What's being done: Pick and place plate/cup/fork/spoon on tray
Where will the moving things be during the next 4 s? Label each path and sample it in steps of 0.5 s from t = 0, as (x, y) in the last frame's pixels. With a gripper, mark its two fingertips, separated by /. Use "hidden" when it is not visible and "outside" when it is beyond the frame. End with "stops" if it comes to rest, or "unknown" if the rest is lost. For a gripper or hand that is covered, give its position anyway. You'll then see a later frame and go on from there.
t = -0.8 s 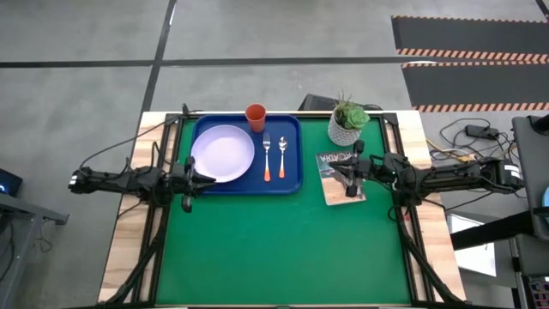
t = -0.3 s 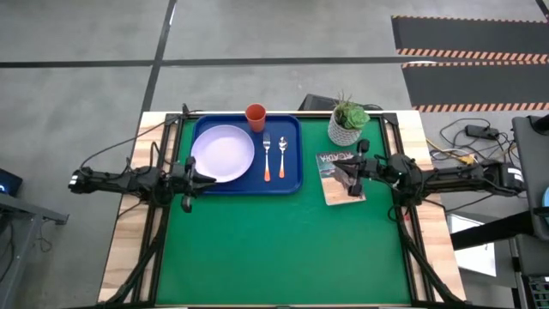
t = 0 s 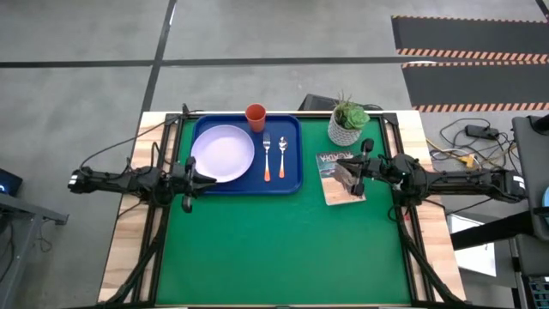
robot's left gripper: (216, 181)/(216, 184) (216, 181)/(216, 184) (217, 181)/(217, 184) (219, 182)/(219, 185) (220, 184)/(220, 187) (222, 185)/(222, 188) stops
robot's right gripper: (337, 161)/(337, 161) (343, 162)/(343, 162) stops

